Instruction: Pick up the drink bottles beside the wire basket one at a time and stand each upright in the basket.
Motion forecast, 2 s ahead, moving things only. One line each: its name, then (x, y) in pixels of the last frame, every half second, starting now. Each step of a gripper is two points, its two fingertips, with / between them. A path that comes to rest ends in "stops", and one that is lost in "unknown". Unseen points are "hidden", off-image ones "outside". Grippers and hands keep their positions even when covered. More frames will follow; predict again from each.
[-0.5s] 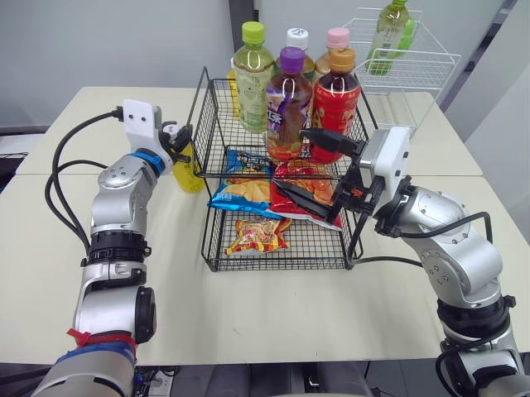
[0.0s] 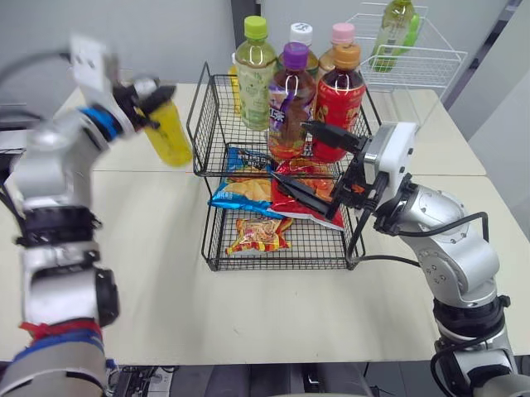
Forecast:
yellow drink bottle with white cap: (163, 126) (189, 42) (225, 90) (237, 96) (237, 99)
left gripper: (175, 87)/(156, 80) outside (249, 38)/(231, 27) (259, 45)/(240, 32) (238, 32)/(210, 8)
right gripper: (301, 124)/(271, 173) (307, 112)/(272, 160) (310, 112)/(276, 160) (311, 112)/(276, 159) (315, 112)/(281, 159)

